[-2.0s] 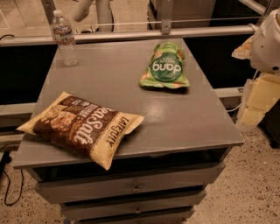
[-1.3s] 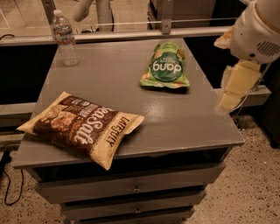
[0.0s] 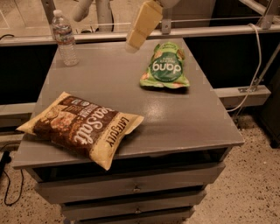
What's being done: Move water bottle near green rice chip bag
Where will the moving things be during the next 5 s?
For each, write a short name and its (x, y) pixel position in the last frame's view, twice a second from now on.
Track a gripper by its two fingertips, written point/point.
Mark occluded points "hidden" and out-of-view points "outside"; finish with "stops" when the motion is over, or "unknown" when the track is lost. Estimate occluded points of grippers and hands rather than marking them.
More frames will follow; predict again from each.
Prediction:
clear plastic water bottle: (65, 39) (65, 39) (65, 39) (65, 39) (65, 39) (65, 39) (65, 39) (66, 38) (70, 34) (75, 31) (78, 30)
robot gripper with yellow fingers: (130, 50)/(127, 0) (114, 50)/(114, 0) (97, 50)/(101, 3) (79, 50)/(89, 7) (63, 51)/(81, 12) (51, 53)/(76, 16) (45, 54)/(73, 18) (51, 44)/(68, 27) (59, 37)/(71, 28) (64, 34)/(77, 25) (67, 34)/(80, 25)

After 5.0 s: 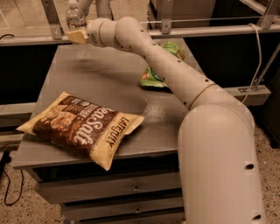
clear plastic water bottle: (78, 30) (81, 31) (84, 30) (92, 31) (107, 30) (126, 30) (138, 38) (140, 44) (141, 49) stops
robot gripper with yellow fingers: (67, 34)/(80, 25) (70, 34)/(83, 25) (73, 35)/(86, 25) (80, 35)/(94, 25) (95, 35)/(110, 25) (114, 35)/(130, 24) (126, 41)/(142, 31) (128, 47)/(144, 37) (129, 52)/(145, 41) (128, 53)/(146, 42) (122, 58)/(156, 39)

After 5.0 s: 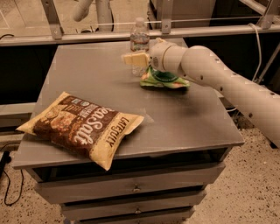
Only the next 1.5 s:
robot gripper with yellow fingers: (122, 58)/(156, 39) (126, 56)/(168, 32) (142, 48)/(185, 19) (179, 30)/(202, 15)

